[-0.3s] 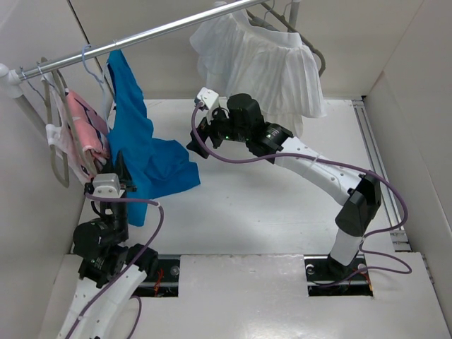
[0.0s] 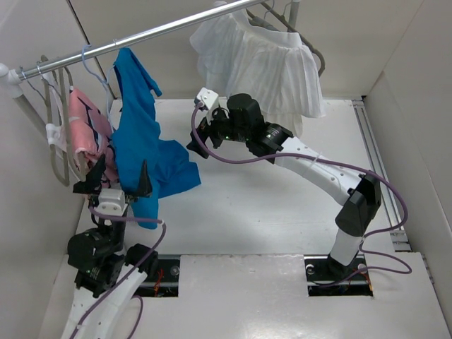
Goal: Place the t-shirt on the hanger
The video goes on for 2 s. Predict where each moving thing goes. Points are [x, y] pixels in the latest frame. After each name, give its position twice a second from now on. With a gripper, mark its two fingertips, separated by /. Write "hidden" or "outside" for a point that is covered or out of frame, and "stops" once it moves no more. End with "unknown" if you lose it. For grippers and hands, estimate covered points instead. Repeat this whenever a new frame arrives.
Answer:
blue t-shirt: [145, 146] [149, 151] [151, 154] stops
pink patterned garment: [90, 138] [95, 143] stops
robot's left gripper: [104, 153]/[144, 158] [143, 178]/[166, 201] [164, 207]/[168, 234] [168, 212]/[167, 238] unknown
robot's right gripper: [187, 146]/[200, 124] [208, 167]/[220, 146] [261, 180]/[278, 163] [292, 187]/[311, 174] unknown

